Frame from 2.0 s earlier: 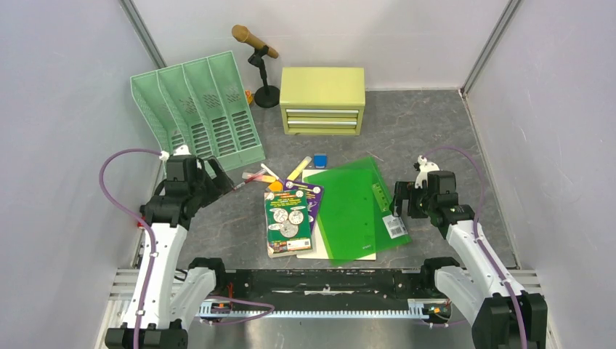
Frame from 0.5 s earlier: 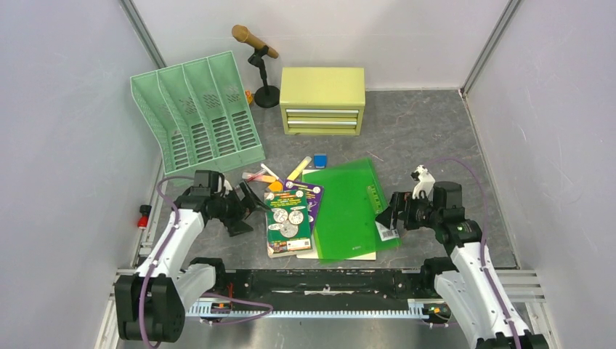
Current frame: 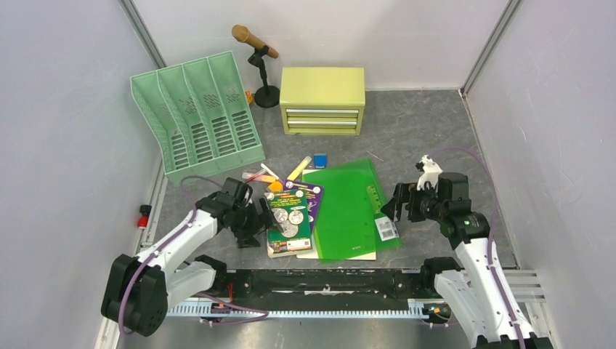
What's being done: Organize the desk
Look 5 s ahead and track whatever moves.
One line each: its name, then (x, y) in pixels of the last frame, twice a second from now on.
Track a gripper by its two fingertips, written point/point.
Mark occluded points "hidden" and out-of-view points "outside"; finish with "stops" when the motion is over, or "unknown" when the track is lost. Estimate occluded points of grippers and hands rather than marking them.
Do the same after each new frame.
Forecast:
green book: (289, 223) (289, 223) (289, 218) (292, 214) (308, 215) (322, 218) (328, 210) (335, 199) (343, 179) (350, 163) (350, 164)
robot's left gripper: (260, 244)/(281, 230) (272, 246)/(287, 234) (280, 238)/(284, 234) (281, 225)/(284, 222) (296, 222)/(299, 220) (308, 234)/(310, 233) (300, 225)/(311, 221) (282, 223)/(298, 216) (305, 211)/(316, 204) (317, 205)/(325, 200) (294, 198)/(298, 194)
robot's right gripper: (382, 209)/(404, 206) (365, 223)/(382, 220) (362, 218)/(379, 213) (356, 219)/(371, 213) (338, 231)/(345, 224) (324, 233)/(327, 226) (325, 228)/(327, 226) (334, 205)/(336, 203) (341, 180)/(343, 180) (344, 171)/(345, 171) (345, 170)/(346, 171)

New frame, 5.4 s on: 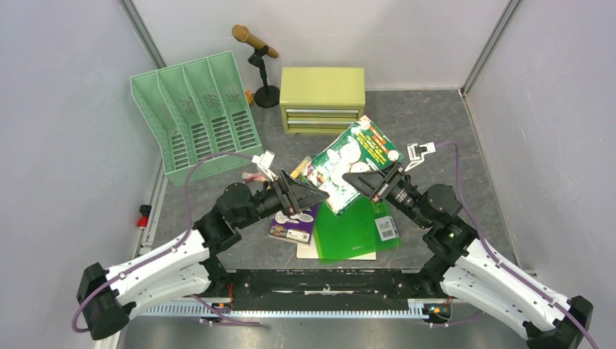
green book: (350, 165) (347, 168) (335, 171) (318, 201) (307, 227) (325, 230) (332, 226) (333, 213) (332, 198) (333, 197) (336, 203)
robot's left gripper: (321, 198)/(328, 194) (330, 192)/(332, 190) (317, 193)/(318, 192) (280, 212)/(284, 212) (283, 239)/(287, 239) (300, 243)/(303, 243) (301, 237)/(309, 238) (282, 221)/(296, 219) (302, 215)/(314, 214) (302, 203)/(312, 201) (307, 201)/(312, 197)
robot's right gripper: (344, 174)/(345, 174) (344, 174)/(345, 174) (343, 185)/(348, 186) (342, 217)/(360, 209) (344, 229)/(352, 218) (347, 227)/(348, 218) (349, 219)/(348, 216) (346, 202)/(347, 201) (348, 192)/(348, 192) (348, 193)/(349, 193) (351, 202)/(352, 201)

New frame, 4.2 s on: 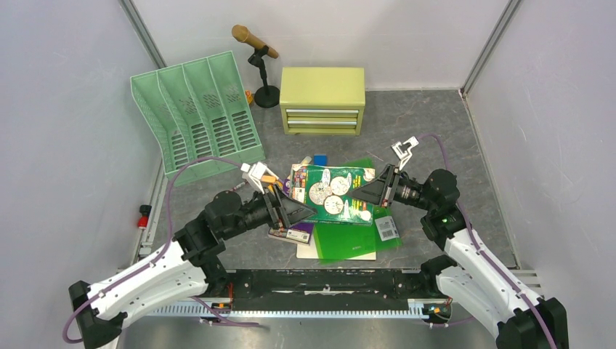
green book: (332, 194) (334, 200) (337, 203) (338, 202) (339, 201) (337, 201) (323, 201) (290, 195) (260, 171) (243, 165) (248, 157)
robot's left gripper: (306, 210)/(317, 209) (303, 196)/(310, 192) (309, 201)/(312, 197) (309, 202)/(310, 200) (312, 203)/(314, 200) (316, 202)/(317, 200) (308, 201)/(311, 198) (277, 194)/(283, 193) (244, 169)/(252, 169) (230, 167)/(238, 166) (235, 156)/(243, 155)
robot's right gripper: (348, 192)/(349, 192) (350, 198)/(351, 197) (352, 202)/(352, 201) (353, 199)/(354, 198) (354, 201)/(355, 200) (355, 201)/(355, 201) (351, 207)/(357, 207) (352, 211)/(363, 209) (353, 214)/(365, 212) (355, 218)/(367, 215) (356, 224)/(369, 221)

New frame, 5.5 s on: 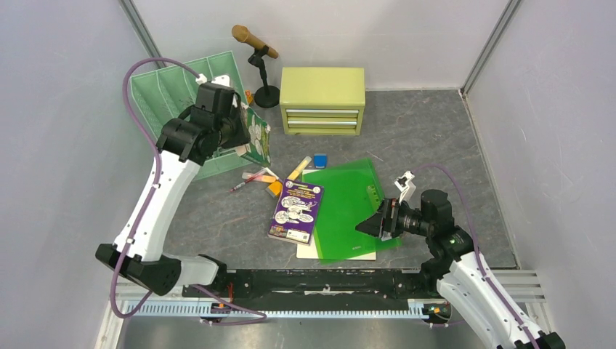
green book: (251, 135) (245, 116) (237, 108) (234, 105) (226, 113) (222, 119) (224, 117) (231, 109) (235, 103) (235, 105) (236, 114)
robot's left gripper: (240, 136)/(248, 134) (233, 118)/(240, 115) (226, 112)/(233, 109) (223, 107)/(229, 104) (213, 115)/(219, 112) (210, 120)/(217, 116) (211, 119)/(217, 115) (215, 107)/(221, 104) (227, 103)/(234, 100) (227, 100)/(234, 98) (228, 109)/(235, 108)

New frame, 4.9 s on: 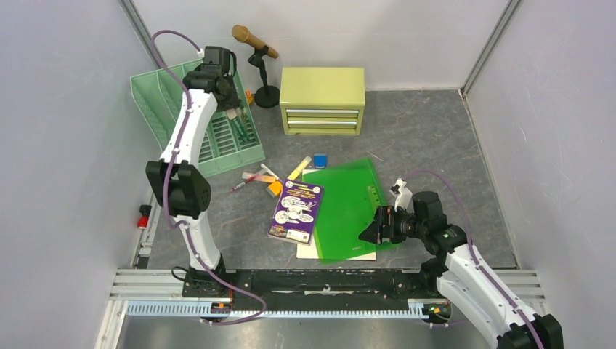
robot's left gripper: (228, 108)/(235, 106) (225, 113)/(240, 109) (218, 109)/(244, 102) (209, 106)/(238, 98) (221, 158)/(247, 151) (235, 207)/(259, 197) (242, 226)/(264, 213) (249, 226)/(268, 211) (256, 229)/(275, 215) (261, 232)/(281, 219) (261, 231)/(283, 220)
robot's right gripper: (359, 237)/(375, 234) (359, 234)/(375, 232) (359, 233)/(376, 231) (361, 228)/(378, 225) (362, 227)/(380, 224) (363, 229)/(381, 225) (357, 221)/(374, 217) (349, 229)/(364, 226) (339, 233)/(353, 230) (334, 238)/(349, 235) (330, 230)/(344, 229)

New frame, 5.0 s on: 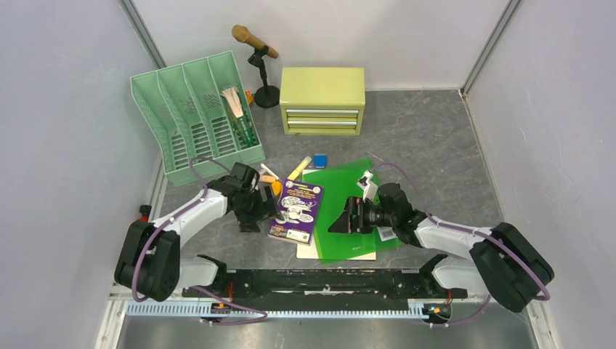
purple book: (295, 212) (295, 212) (300, 211) (302, 213) (303, 219) (304, 226) (307, 228) stops
robot's left gripper: (260, 230)/(282, 219) (269, 221)/(282, 216) (280, 222)/(284, 220) (283, 224)/(287, 222) (284, 230)/(287, 228) (285, 239)/(289, 238) (286, 240)/(294, 237) (279, 237)/(297, 230) (274, 230)/(294, 222) (282, 239)/(294, 233) (292, 232)/(295, 231)
robot's right gripper: (329, 230)/(343, 229) (322, 223)/(335, 225) (316, 219)/(326, 223) (313, 219)/(322, 223) (314, 230)/(323, 232) (320, 238)/(324, 239) (321, 238)/(321, 238) (325, 238)/(325, 238) (331, 245)/(332, 245) (323, 242)/(333, 238) (322, 241)/(329, 240)

